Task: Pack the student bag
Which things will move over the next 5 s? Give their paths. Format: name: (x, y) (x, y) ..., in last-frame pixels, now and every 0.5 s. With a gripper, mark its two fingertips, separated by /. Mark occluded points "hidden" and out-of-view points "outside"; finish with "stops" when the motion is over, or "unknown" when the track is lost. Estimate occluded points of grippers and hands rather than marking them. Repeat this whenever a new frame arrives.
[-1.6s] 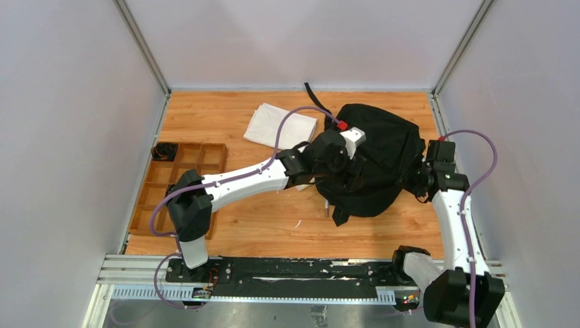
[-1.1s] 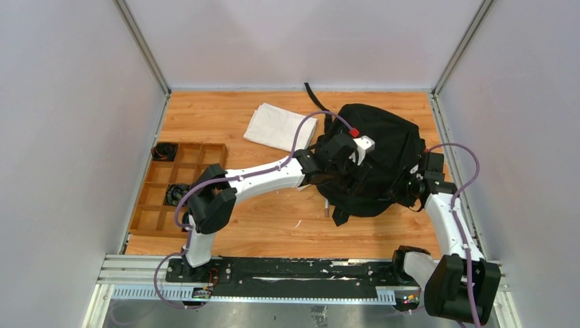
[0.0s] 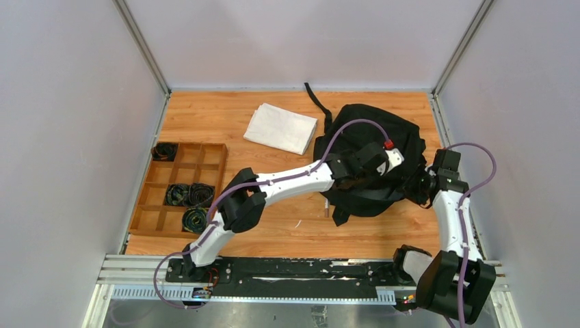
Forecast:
robot's left gripper: (364, 177)/(365, 177) (367, 166)/(367, 166) (371, 168)/(371, 169) (372, 168)/(372, 168) (374, 167)/(374, 167) stops
robot's right gripper: (398, 190)/(403, 194) (402, 180)/(406, 184) (398, 173)/(402, 177) (400, 178)/(403, 182) (401, 182)/(404, 185) (400, 182)/(403, 185) (403, 182)/(403, 182) (397, 180)/(402, 184) (397, 180)/(401, 184) (399, 182)/(399, 182) (394, 186)/(394, 186)

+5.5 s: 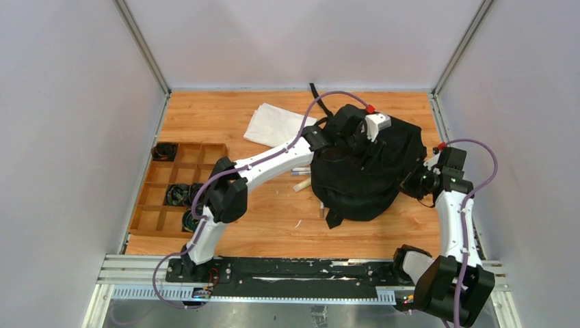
robot's left gripper: (374, 163)/(383, 172) (387, 162)/(399, 174) (383, 174)/(395, 183) (385, 178)/(396, 187) (388, 183)/(390, 186) (397, 182)/(397, 182) (383, 175)/(392, 182) (354, 159)/(364, 166) (350, 177)/(360, 184) (365, 184)/(376, 191) (369, 203)/(385, 201)
robot's right gripper: (392, 185)/(392, 185) (393, 190)/(393, 191) (394, 191)/(394, 191) (396, 193)/(396, 193) (396, 194)/(396, 194) (388, 197)/(388, 197) (377, 201)/(377, 201) (379, 195)/(379, 195) (370, 168)/(376, 175) (398, 168)/(405, 175) (411, 178)/(418, 186)

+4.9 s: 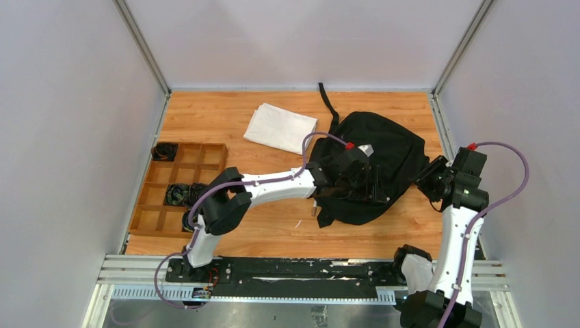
robot's left gripper: (371, 200)/(386, 200) (379, 196)/(392, 192) (377, 196)/(391, 192) (381, 192)/(381, 192) (379, 191)/(379, 191) (378, 189)/(378, 189) (365, 192)/(365, 192) (343, 194)/(343, 194) (352, 190)/(352, 190) (359, 201)/(360, 201) (360, 199)/(360, 199)
robot's right gripper: (411, 178)/(419, 185) (410, 179)/(418, 186) (409, 178)/(416, 186) (406, 180)/(414, 187) (393, 180)/(400, 189) (393, 188)/(393, 188) (396, 188)/(396, 188) (405, 184)/(405, 184) (393, 174)/(406, 191) (366, 195)/(375, 212) (382, 193)/(382, 193)

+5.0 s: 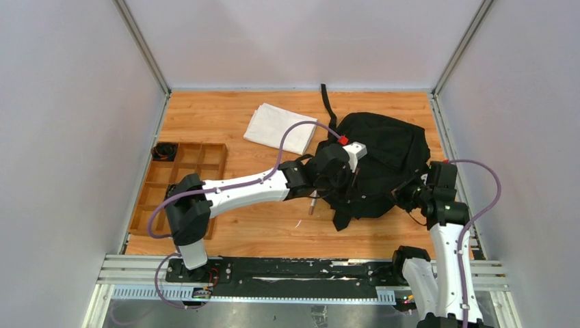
black backpack: (373, 166) (377, 166) (380, 166) (380, 167) (382, 169) (385, 169) (391, 169) stops
robot's left gripper: (359, 197)/(359, 197) (343, 173)/(343, 173) (340, 170)/(340, 170) (355, 188)/(355, 188) (359, 191)/(359, 192) (366, 201)/(366, 201) (352, 180)/(352, 181) (346, 176)/(346, 176) (355, 193)/(355, 193) (352, 188)/(352, 188) (352, 187)/(352, 187)
robot's right gripper: (384, 191)/(384, 191) (404, 190)/(404, 190) (416, 185)/(416, 185) (405, 175)/(415, 187) (373, 203)/(379, 218) (379, 205)/(379, 205) (400, 200)/(400, 200) (403, 191)/(412, 204) (385, 187)/(396, 197) (354, 195)/(369, 191) (357, 198)/(374, 192)

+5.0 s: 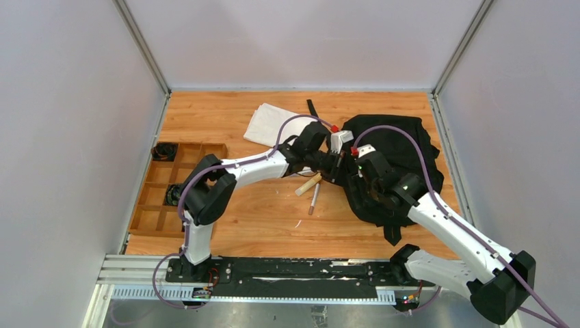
robot's left gripper: (352, 187)/(352, 187) (349, 178)/(349, 178) (344, 157)/(344, 157) (341, 150)/(341, 150) (315, 144)/(328, 145) (283, 145)/(301, 149) (284, 164)/(300, 167) (285, 168)/(302, 172) (271, 168)/(291, 172) (249, 163)/(270, 164) (247, 170)/(268, 170)
robot's right gripper: (357, 198)/(374, 192) (362, 197)/(362, 197) (361, 195)/(361, 195) (361, 199)/(361, 199) (373, 188)/(396, 192) (388, 156)/(400, 163) (372, 158)/(376, 160) (369, 175)/(375, 178) (345, 154)/(358, 154) (315, 199)/(329, 197) (314, 198)/(315, 198)

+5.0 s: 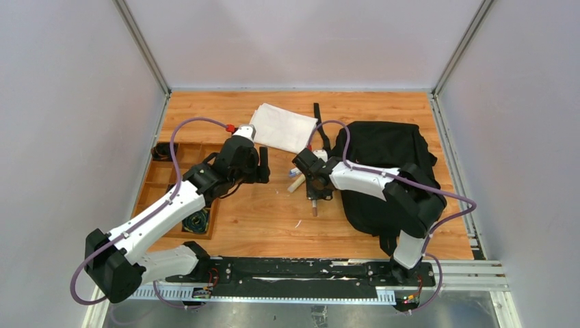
white pen with brown cap: (314, 200) (348, 191) (394, 174) (384, 173) (378, 177) (385, 166) (388, 162) (384, 163) stops
robot's left gripper: (247, 170)/(269, 171) (284, 154)/(305, 160) (308, 156)/(328, 165) (308, 158)/(327, 167) (306, 160)/(326, 169) (304, 160)/(324, 169) (301, 159)/(321, 168) (301, 162)/(321, 170) (301, 163)/(321, 172) (314, 176)/(333, 185) (348, 209)/(369, 213)
robot's right gripper: (314, 198)/(314, 198) (357, 169)/(357, 169) (393, 173)/(393, 173) (383, 168)/(383, 168) (379, 177)/(379, 177) (384, 168)/(384, 168) (389, 163)/(389, 163) (381, 153)/(385, 162) (389, 153)/(395, 156) (389, 163)/(407, 162) (407, 157)/(426, 162)

